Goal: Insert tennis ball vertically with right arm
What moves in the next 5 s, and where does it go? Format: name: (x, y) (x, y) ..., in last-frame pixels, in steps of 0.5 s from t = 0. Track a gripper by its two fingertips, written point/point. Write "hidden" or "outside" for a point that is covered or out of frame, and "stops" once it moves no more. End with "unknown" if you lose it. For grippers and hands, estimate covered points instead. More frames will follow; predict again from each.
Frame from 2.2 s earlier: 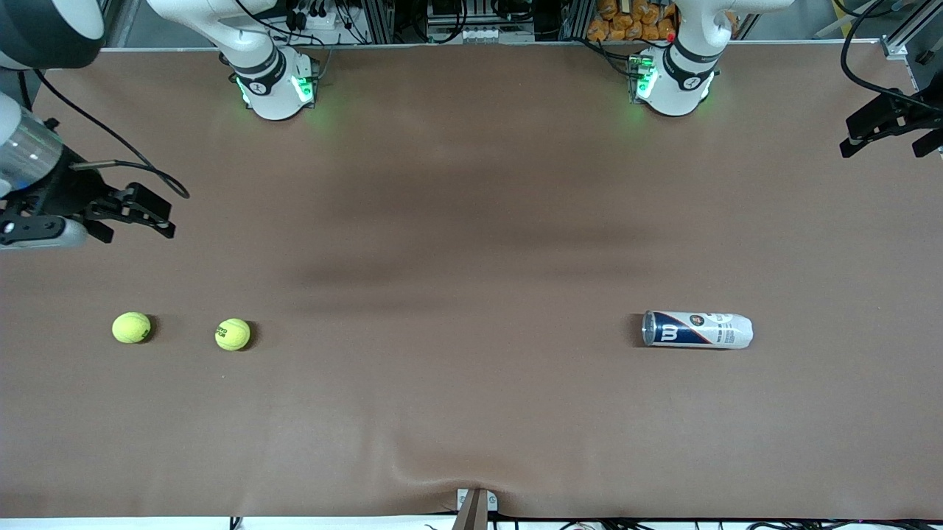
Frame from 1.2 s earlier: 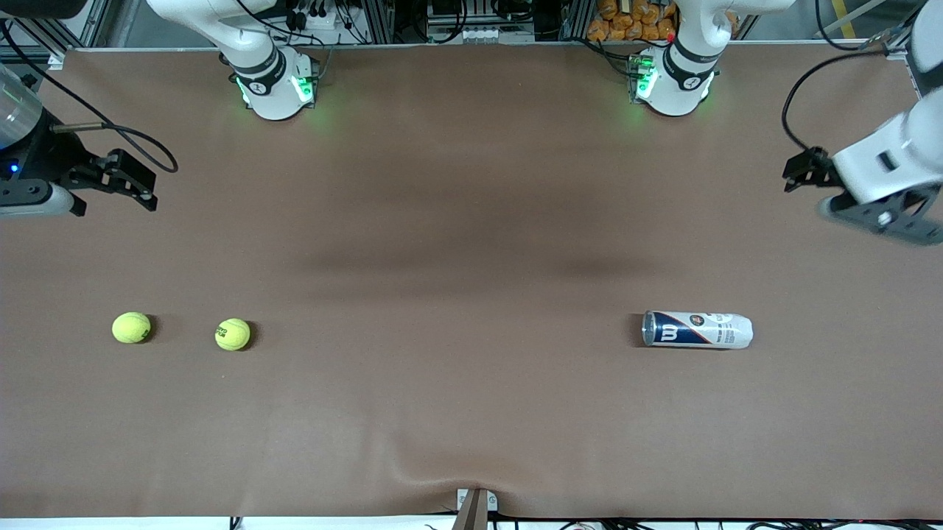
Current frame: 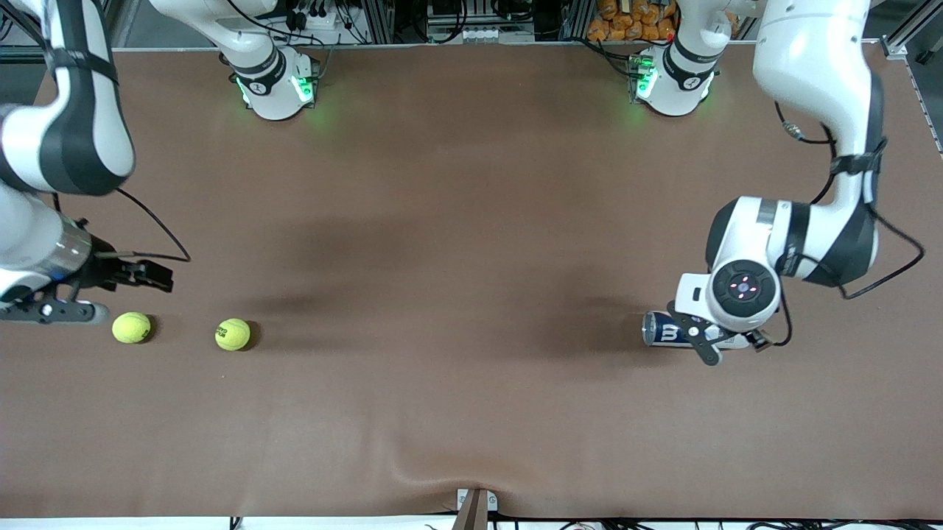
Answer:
yellow tennis ball: (233, 334) (233, 334) (233, 334) (233, 334) (233, 334) (233, 334) (228, 333) (221, 332) (213, 331) (179, 305) (142, 267)
white and blue tennis ball can: (697, 330) (697, 330) (697, 330) (697, 330) (698, 330) (699, 331) (700, 331) (701, 331) (701, 331) (678, 332) (620, 321)
robot's left gripper: (720, 297)/(750, 336) (696, 316)/(719, 354) (690, 318)/(710, 356) (690, 317)/(710, 355) (691, 307)/(709, 346) (690, 307)/(708, 345) (681, 315)/(697, 353) (683, 319)/(697, 353) (686, 327)/(695, 348) (663, 334)/(670, 354) (602, 312)/(611, 333)
robot's right gripper: (118, 287)/(169, 288) (160, 319)/(205, 320) (184, 334)/(226, 335) (204, 334)/(244, 335) (215, 337)/(253, 338) (216, 336)/(254, 337) (211, 338)/(249, 339) (217, 339)/(245, 340) (204, 337)/(232, 337) (167, 309)/(199, 309) (120, 262)/(156, 262)

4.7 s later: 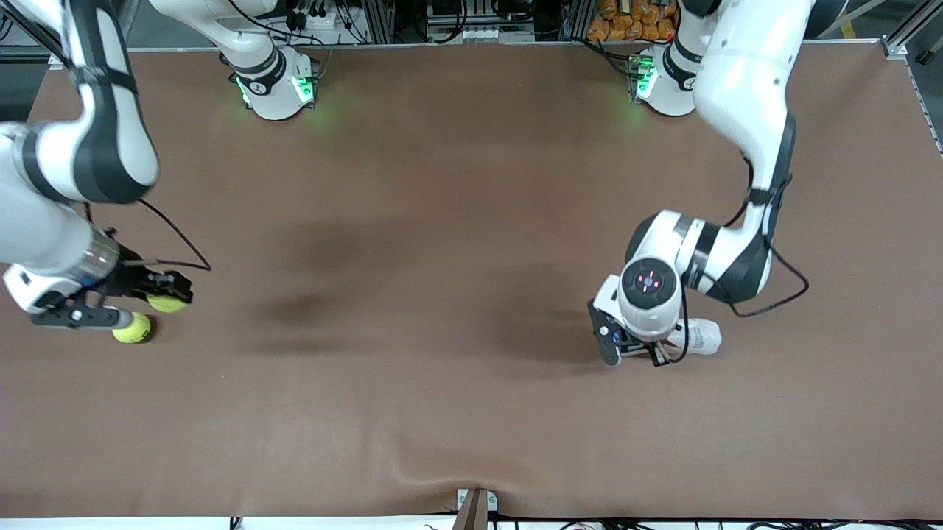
yellow tennis ball: (168, 294) (130, 255) (132, 256) (134, 258) (146, 258) (224, 248) (296, 245) (339, 257) (343, 273) (349, 287) (362, 288)
white and blue tennis ball can: (667, 333) (598, 315) (539, 316) (480, 317) (427, 316) (414, 305) (403, 297) stops
robot's left gripper: (645, 329)/(652, 350) (582, 307)/(592, 328) (544, 338)/(559, 360) (456, 342)/(472, 360) (411, 321)/(428, 335) (394, 303)/(411, 316) (387, 296)/(406, 310) (386, 295)/(405, 310) (389, 299)/(409, 314) (385, 291)/(405, 306) (385, 291)/(406, 307)
robot's right gripper: (153, 296)/(187, 297) (115, 259)/(152, 259) (119, 261)/(156, 261) (119, 262)/(156, 262) (122, 264)/(159, 264) (196, 256)/(231, 261) (285, 240)/(318, 249) (325, 258)/(356, 269) (330, 274)/(360, 287) (334, 285)/(364, 299) (347, 286)/(376, 300)

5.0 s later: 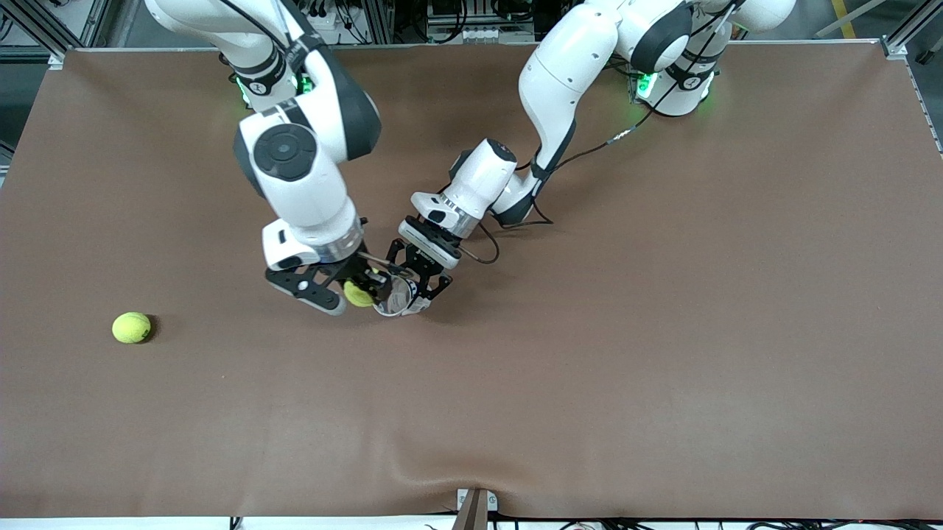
yellow tennis ball: (362, 289) (382, 289) (386, 295) (388, 296) (389, 297) (392, 297) (395, 295) stops
robot's right gripper: (348, 286)/(378, 300) (369, 286)/(397, 299) (371, 290)/(400, 303) (372, 293)/(400, 306) (367, 288)/(404, 308) (364, 289)/(403, 310) (272, 308)/(320, 318) (148, 329)/(198, 325) (125, 312)/(171, 305) (73, 308)/(120, 302) (98, 326)/(141, 320)

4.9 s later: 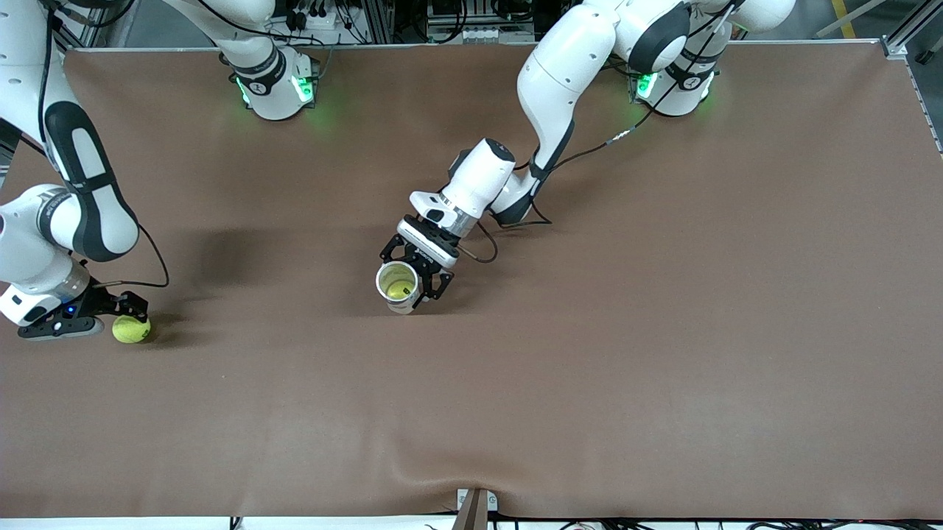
yellow tennis ball: (131, 327) (131, 327) (131, 327) (130, 314) (177, 296) (258, 279) (344, 272) (384, 278) (392, 281) stops
robot's right gripper: (98, 324)/(141, 318) (100, 335)/(143, 329) (115, 338)/(142, 334) (113, 325)/(141, 320) (149, 311)/(177, 310) (242, 287)/(270, 295) (333, 273)/(358, 286) (369, 276)/(393, 291) (373, 277)/(398, 292) (365, 272)/(403, 294) (291, 290)/(335, 307)

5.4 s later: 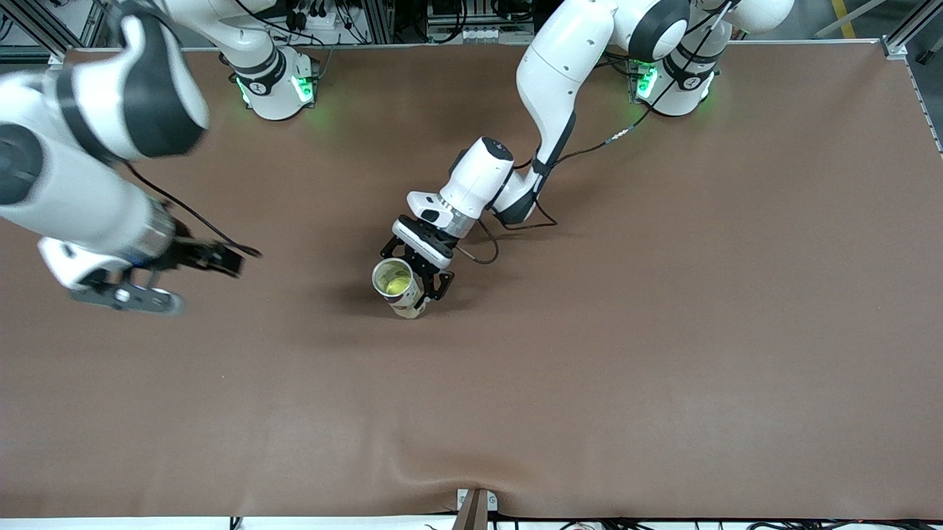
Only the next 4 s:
robot's left gripper: (382, 281)/(414, 307) (387, 278)/(419, 304) (393, 271)/(425, 298) (401, 256)/(430, 283) (426, 219)/(456, 244) (550, 239)/(592, 258) (698, 256)/(749, 265) (753, 214)/(809, 220) (807, 208)/(867, 209)
robot's right gripper: (181, 264)/(235, 272) (120, 244)/(178, 247) (115, 257)/(174, 259) (81, 223)/(141, 227) (59, 183)/(122, 186) (62, 190)/(124, 193) (47, 190)/(110, 194) (58, 193)/(117, 199) (32, 185)/(92, 192)

